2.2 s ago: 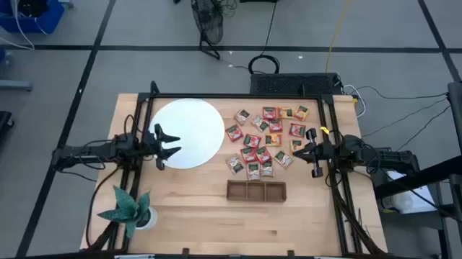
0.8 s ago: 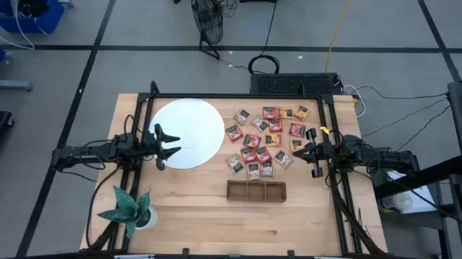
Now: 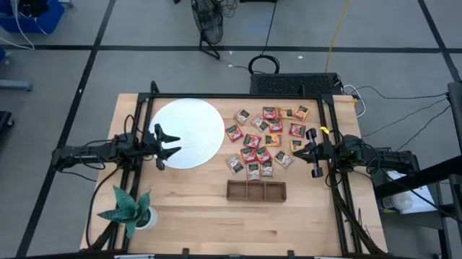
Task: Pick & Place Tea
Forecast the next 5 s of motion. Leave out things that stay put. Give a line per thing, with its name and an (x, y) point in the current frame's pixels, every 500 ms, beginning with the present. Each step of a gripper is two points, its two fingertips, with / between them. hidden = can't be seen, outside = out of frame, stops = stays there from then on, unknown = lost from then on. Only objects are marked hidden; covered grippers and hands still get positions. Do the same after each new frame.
robot's right gripper: (290, 156)/(290, 156) (290, 156)/(290, 156) (290, 156)/(290, 156) (290, 156)/(290, 156) (291, 155)/(291, 155) (290, 141)/(290, 140) (288, 126)/(295, 120) (286, 127)/(295, 122) (290, 130)/(299, 127) (287, 131)/(295, 126) (292, 136)/(292, 136)

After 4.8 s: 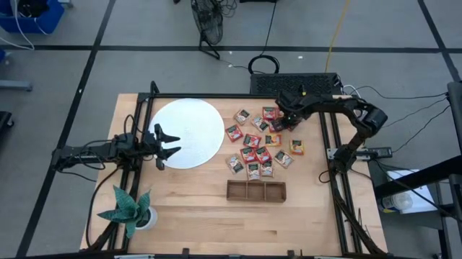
red tea bag: (293, 125) hidden hidden hidden (261, 153) (252, 160) (248, 156) (247, 148) (246, 145) (245, 146) (238, 148)
robot's left gripper: (182, 139)/(182, 148) (182, 139)/(183, 148) (182, 139)/(182, 148) (182, 139)/(183, 148) (182, 139)/(183, 148) (180, 134)/(180, 142) (203, 139)/(204, 146) (245, 141)/(248, 152) (241, 131)/(246, 142) (245, 140)/(245, 141) (241, 138)/(241, 138)
robot's right gripper: (292, 137)/(294, 136) (285, 132)/(285, 132) (267, 144)/(267, 144) (261, 145)/(261, 145) (259, 159)/(259, 159) (249, 165)/(249, 165) (244, 151)/(244, 151) (244, 147)/(244, 147) (244, 147)/(244, 147) (242, 149)/(242, 149) (250, 142)/(250, 141)

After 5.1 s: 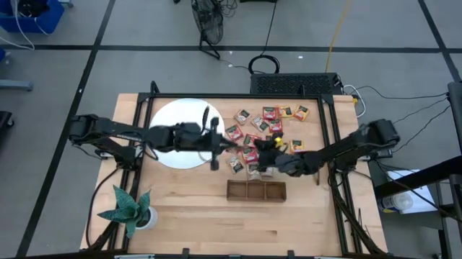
red tea bag: (237, 148) (238, 177) (240, 185) (240, 185) (237, 187) hidden hidden hidden hidden hidden hidden
robot's left gripper: (238, 145)/(238, 145) (238, 177)/(238, 177) (240, 182)/(240, 182) (240, 182)/(240, 182) (240, 170)/(240, 175) (239, 165)/(240, 173) (241, 184)/(241, 184) (240, 196)/(240, 196) stops
robot's right gripper: (255, 138)/(256, 137) (273, 125)/(274, 122) (273, 125)/(274, 123) (273, 125)/(274, 123) (273, 125)/(274, 124) (273, 125)/(274, 124) (273, 126)/(274, 124) (273, 126)/(274, 124) (272, 132)/(273, 130) (276, 169)/(276, 169) (288, 199)/(286, 195)

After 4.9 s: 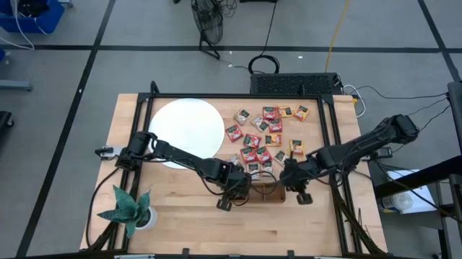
wooden three-compartment box: (256, 192) (256, 192) (258, 192) (260, 190) (262, 185) (263, 181) stops
grey tea bag: (235, 164) (235, 164) (235, 164) (236, 162) (236, 158) (236, 155) hidden hidden (236, 154) stops
grey tea bag: (253, 171) (253, 171) (253, 171) (254, 169) (255, 164) (258, 162) stops
robot's left gripper: (238, 193)/(238, 193) (238, 193)/(238, 193) (239, 193)/(239, 193) (239, 190)/(239, 190) (240, 173)/(240, 173) (241, 175)/(241, 175) (240, 176)/(240, 176) (243, 172)/(243, 172) (243, 171)/(243, 171) (245, 175)/(245, 177) (248, 175)/(248, 177)

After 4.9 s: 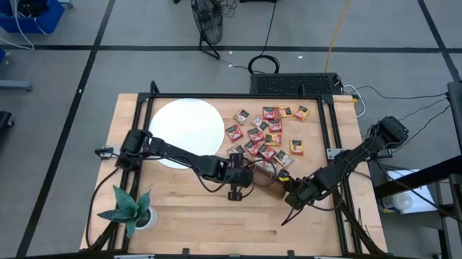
red tea bag: hidden hidden hidden (251, 162) (251, 162) (251, 162) (251, 165) (251, 167) (248, 172) (244, 178) (242, 183)
wooden three-compartment box: (263, 181) (263, 179) (263, 178) (263, 178) (263, 178) (263, 178) (264, 181) (264, 182) (263, 185) (261, 190) (261, 192)
robot's left gripper: (247, 176)/(247, 177) (249, 174)/(249, 175) (249, 173)/(249, 174) (248, 154)/(248, 156) (251, 137)/(251, 138) (249, 149)/(248, 150) (242, 161)/(241, 162) (243, 158)/(243, 159) (244, 164)/(244, 165) (236, 177)/(235, 178) (234, 167)/(233, 167)
robot's right gripper: (286, 190)/(285, 189) (285, 191)/(284, 190) (286, 197)/(282, 194) (278, 184)/(277, 178) (273, 158)/(273, 157) stops

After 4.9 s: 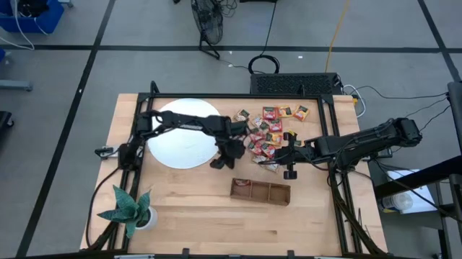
red tea bag: (269, 150) (269, 150) (269, 150) (268, 149) (267, 148) (263, 143) (257, 133) (252, 123) (249, 118) stops
robot's left gripper: (233, 169)/(232, 170) (238, 144)/(238, 145) (235, 120)/(235, 122) (235, 123)/(235, 124) (234, 123)/(234, 124) (234, 123)/(234, 125) (235, 124)/(235, 126) (244, 124)/(245, 131) (239, 115)/(243, 122) stops
robot's right gripper: (276, 156)/(276, 156) (275, 153)/(275, 152) (269, 156)/(271, 146) (268, 155)/(271, 145) (267, 153)/(270, 143) (268, 151)/(269, 147) (267, 138)/(267, 137) (256, 125)/(256, 124) (252, 120)/(253, 119) stops

